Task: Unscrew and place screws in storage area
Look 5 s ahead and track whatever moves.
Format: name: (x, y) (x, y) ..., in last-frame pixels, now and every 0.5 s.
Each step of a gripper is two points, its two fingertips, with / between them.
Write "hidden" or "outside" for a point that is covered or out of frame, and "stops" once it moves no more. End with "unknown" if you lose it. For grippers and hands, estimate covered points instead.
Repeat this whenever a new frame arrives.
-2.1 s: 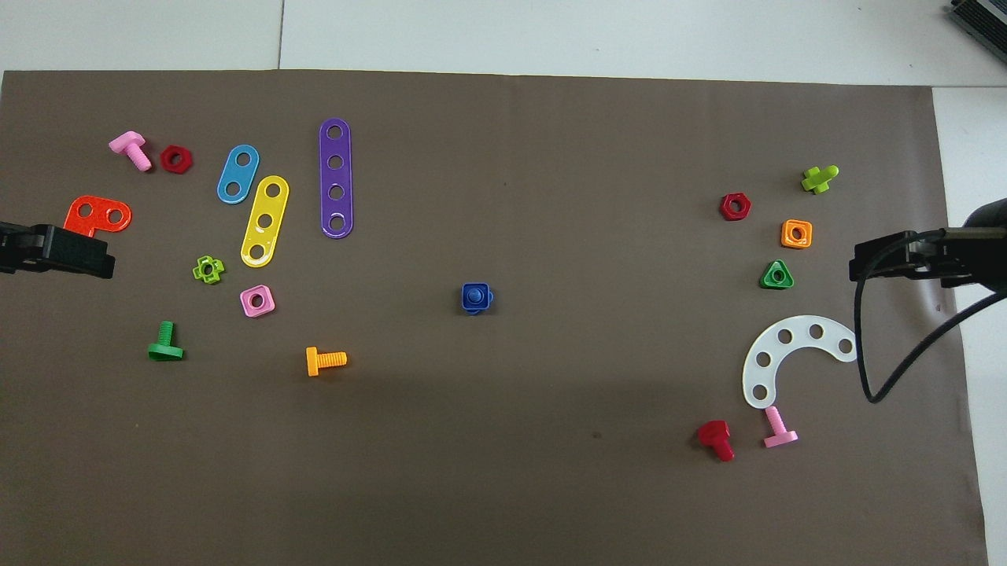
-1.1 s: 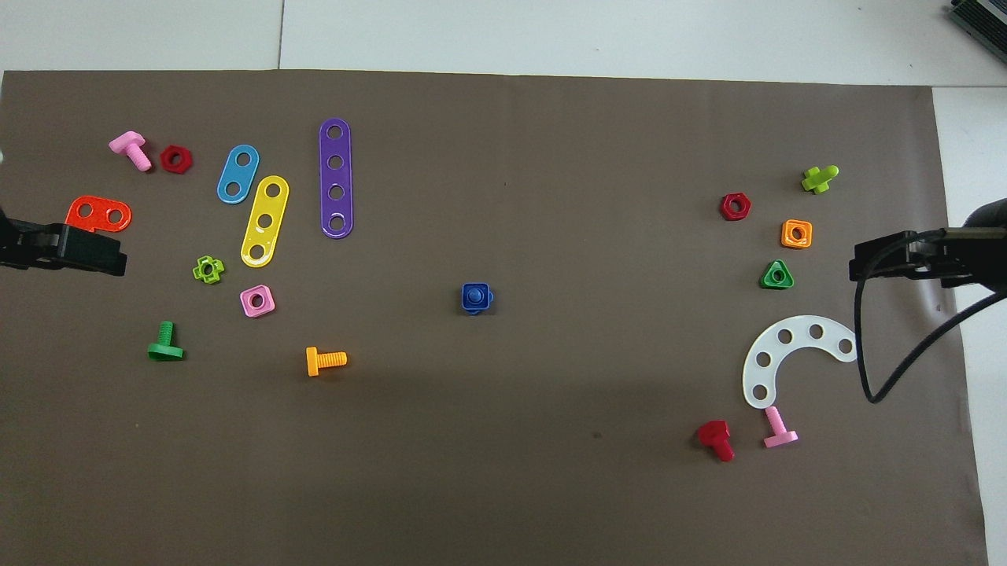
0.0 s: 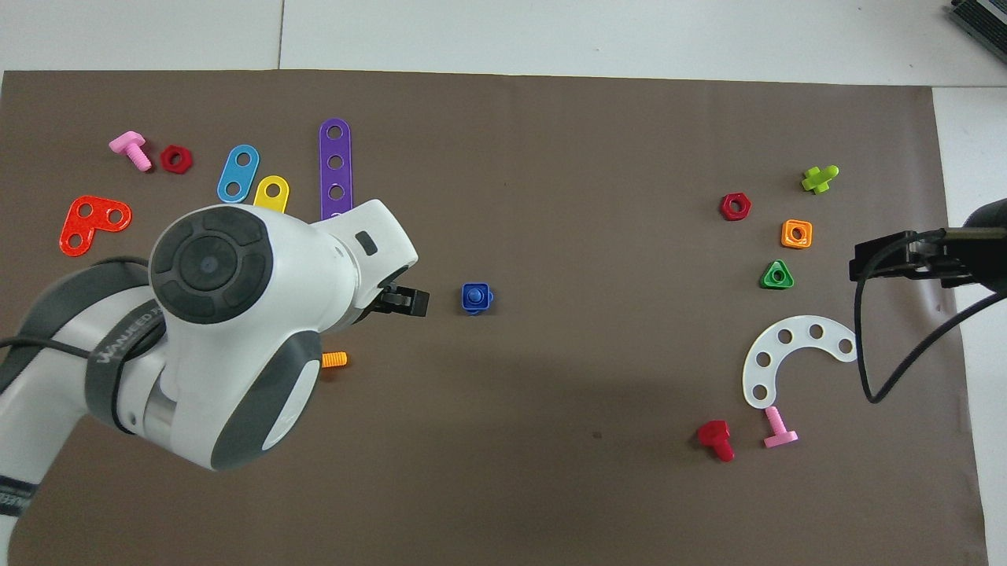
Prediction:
robot's left gripper: (406, 296)/(340, 284) (461, 303)/(401, 291) (477, 292)/(423, 285) (495, 286)/(446, 283) (495, 291)/(452, 287) (494, 296)/(454, 291) (489, 292)/(462, 290) (484, 278)/(456, 276) (446, 270)/(416, 269) (369, 257)/(339, 255) (344, 267)/(316, 265)

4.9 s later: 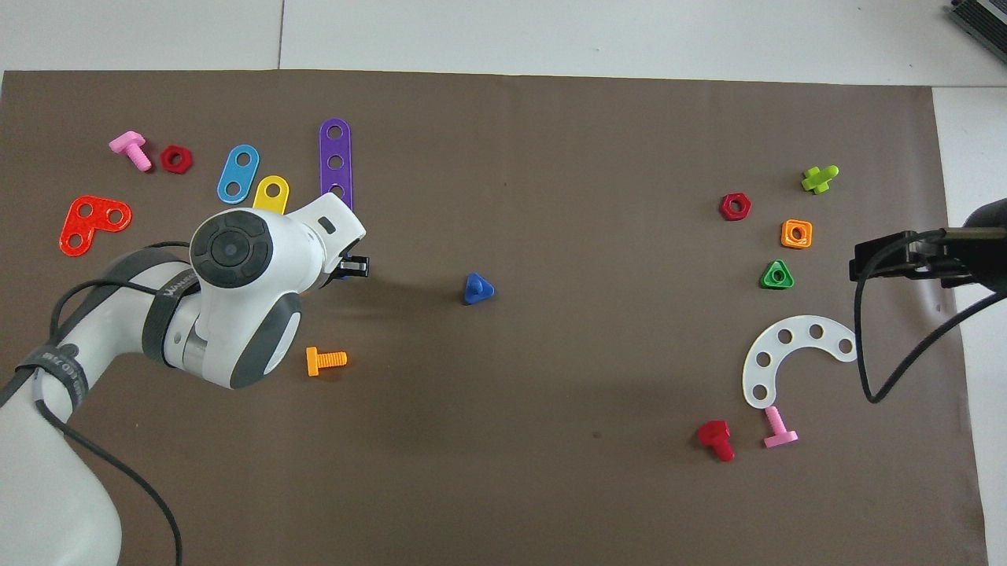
blue triangular-head screw: (477, 289) (477, 289) (477, 289) (477, 289) hidden hidden hidden hidden hidden hidden (710, 234)
robot's left gripper: (347, 263)/(319, 262) (337, 274)/(310, 273) (341, 275)/(285, 271) (306, 266)/(241, 263) (235, 260)/(159, 254) (127, 266)/(37, 255) (99, 256)/(7, 245) (94, 260)/(3, 251) (93, 261)/(2, 253) (90, 276)/outside (89, 274)/outside
robot's right gripper: (944, 275)/(857, 270) (885, 252)/(803, 253) (650, 237)/(587, 235) (536, 262)/(477, 255) (506, 267)/(467, 267) (494, 270)/(469, 270) (490, 277)/(469, 278) (490, 283)/(471, 284) (486, 285)/(474, 286) (531, 238)/(518, 238) (698, 205)/(685, 205)

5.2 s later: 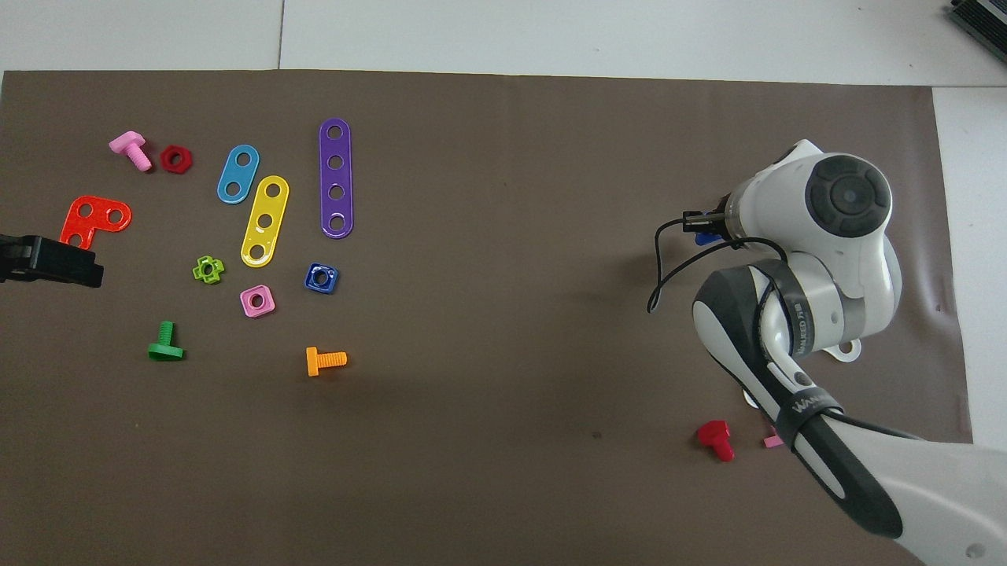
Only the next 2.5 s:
blue triangular-head screw: (710, 234) (728, 266) stops
robot's right gripper: (721, 225)/(708, 225) (738, 261)/(727, 261) (773, 245)/(722, 246) (883, 226)/(806, 217) (978, 277)/(892, 257) (967, 282)/(881, 266)

